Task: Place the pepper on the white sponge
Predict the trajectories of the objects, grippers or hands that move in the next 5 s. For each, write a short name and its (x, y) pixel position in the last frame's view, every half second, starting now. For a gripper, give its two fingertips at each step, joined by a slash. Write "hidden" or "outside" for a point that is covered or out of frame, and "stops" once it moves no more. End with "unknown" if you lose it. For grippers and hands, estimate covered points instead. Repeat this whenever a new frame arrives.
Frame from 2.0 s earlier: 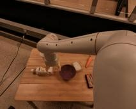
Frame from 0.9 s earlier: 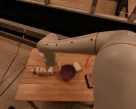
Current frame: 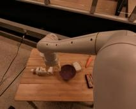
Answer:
robot's right gripper: (48, 72)/(61, 70) (48, 72)/(61, 70) (48, 72)/(61, 70) (48, 72)/(61, 70) (48, 72)/(61, 70) (48, 72)/(61, 70) (48, 72)/(61, 70) (52, 70)/(64, 70) (64, 67)/(76, 69) (74, 63)/(85, 66) (81, 61)/(91, 64)

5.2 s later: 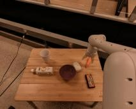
orange pepper: (89, 62) (89, 62) (89, 62) (88, 62) (88, 61) (86, 61) (82, 61) (78, 62) (77, 64) (76, 66) (77, 67)
robot's right gripper: (82, 60)/(92, 64) (85, 59)/(95, 63) (84, 58)/(94, 62) (86, 60)/(91, 62) (88, 60)/(89, 61) (87, 58)/(87, 59) (80, 59)/(81, 59) (78, 61)/(78, 61) (76, 64)/(77, 64) (75, 65)/(78, 65) (72, 65)/(83, 65)

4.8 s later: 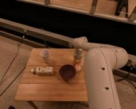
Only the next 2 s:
orange pepper: (77, 66) (77, 67) (78, 67) (79, 66) (79, 66)
robot's right gripper: (73, 65)/(81, 65) (72, 65)/(83, 65) (72, 64)/(83, 65) (73, 62)/(85, 62) (75, 58)/(87, 58)

